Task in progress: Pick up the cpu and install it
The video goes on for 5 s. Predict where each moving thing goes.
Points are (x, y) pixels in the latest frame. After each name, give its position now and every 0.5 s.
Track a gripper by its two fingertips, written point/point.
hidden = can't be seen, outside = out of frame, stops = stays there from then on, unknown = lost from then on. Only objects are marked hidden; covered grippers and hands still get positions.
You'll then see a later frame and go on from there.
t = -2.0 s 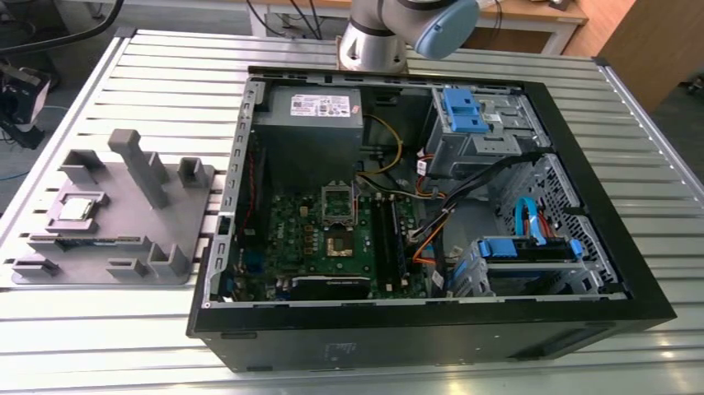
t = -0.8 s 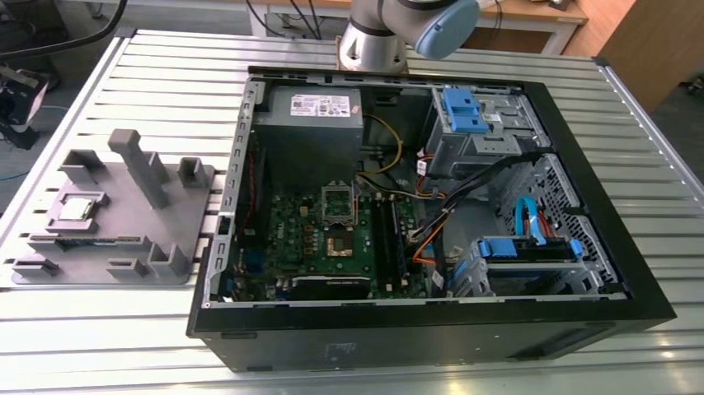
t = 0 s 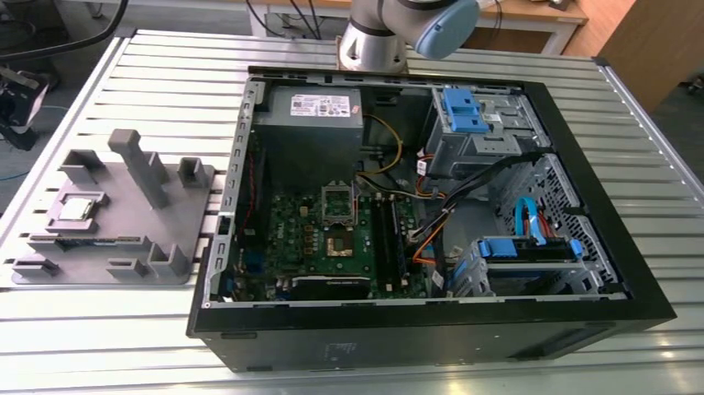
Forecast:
gripper: (34, 170)/(34, 170) (36, 176)/(36, 176) (39, 183)/(39, 183) (42, 187)/(42, 187) (44, 190)/(43, 190) (46, 192)/(45, 192) (48, 196)/(48, 196) (51, 201)/(51, 201) (55, 207)/(54, 207) (57, 210)/(57, 210) (59, 213)/(59, 213)

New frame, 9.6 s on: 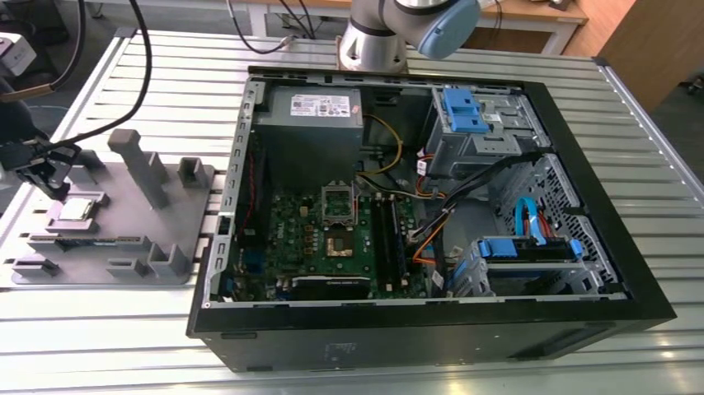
gripper: (65, 221)/(65, 221) (65, 221)/(65, 221) (65, 221)/(65, 221) (67, 223)/(67, 223) (67, 226)/(67, 226) (69, 229)/(69, 229) (71, 231)/(71, 231) (71, 231)/(71, 231) (79, 231)/(64, 231) (85, 231)/(57, 230) (89, 231)/(51, 229)

